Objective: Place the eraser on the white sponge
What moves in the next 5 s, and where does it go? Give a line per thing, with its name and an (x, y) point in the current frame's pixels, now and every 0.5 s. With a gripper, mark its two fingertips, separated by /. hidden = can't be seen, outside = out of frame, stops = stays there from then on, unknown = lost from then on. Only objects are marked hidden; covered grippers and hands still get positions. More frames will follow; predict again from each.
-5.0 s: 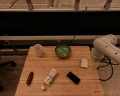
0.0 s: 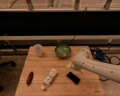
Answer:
robot's right gripper: (81, 73)/(68, 69) (80, 74)/(67, 70) (80, 74)/(67, 71) (80, 74)/(67, 73) (80, 75)/(67, 73) (80, 75)/(67, 74) (80, 75)/(67, 75) (80, 75)/(67, 75) stops

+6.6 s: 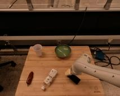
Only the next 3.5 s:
black rectangular eraser: (74, 78) (74, 78) (74, 78) (74, 77) (74, 77) (73, 76) (73, 75) (73, 74)
robot's right gripper: (79, 75)/(66, 76) (79, 76)/(66, 78) (78, 76)/(66, 79) (78, 77)/(67, 80) (77, 78)/(68, 80) (74, 79)/(72, 79) (73, 77)/(73, 78) (73, 75)/(73, 75)

